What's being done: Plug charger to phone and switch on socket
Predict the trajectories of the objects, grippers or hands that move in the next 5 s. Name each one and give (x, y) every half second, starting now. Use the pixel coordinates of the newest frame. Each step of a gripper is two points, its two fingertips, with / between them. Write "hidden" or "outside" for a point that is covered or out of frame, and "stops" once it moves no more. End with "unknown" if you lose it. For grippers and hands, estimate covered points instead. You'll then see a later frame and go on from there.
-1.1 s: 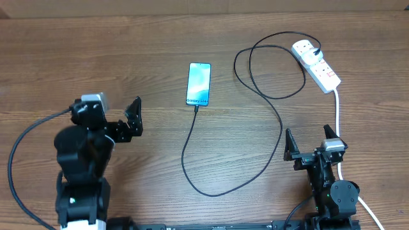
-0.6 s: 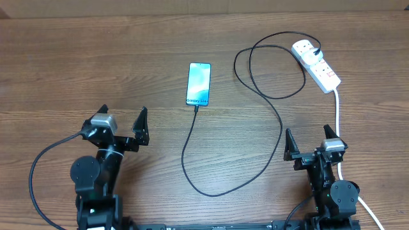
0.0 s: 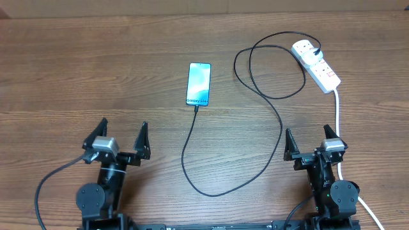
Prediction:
robot's left gripper: (108, 121)/(143, 124) (110, 131)/(144, 133) (108, 135)/(142, 135) (105, 136)/(140, 135) (94, 140)/(128, 133) stops

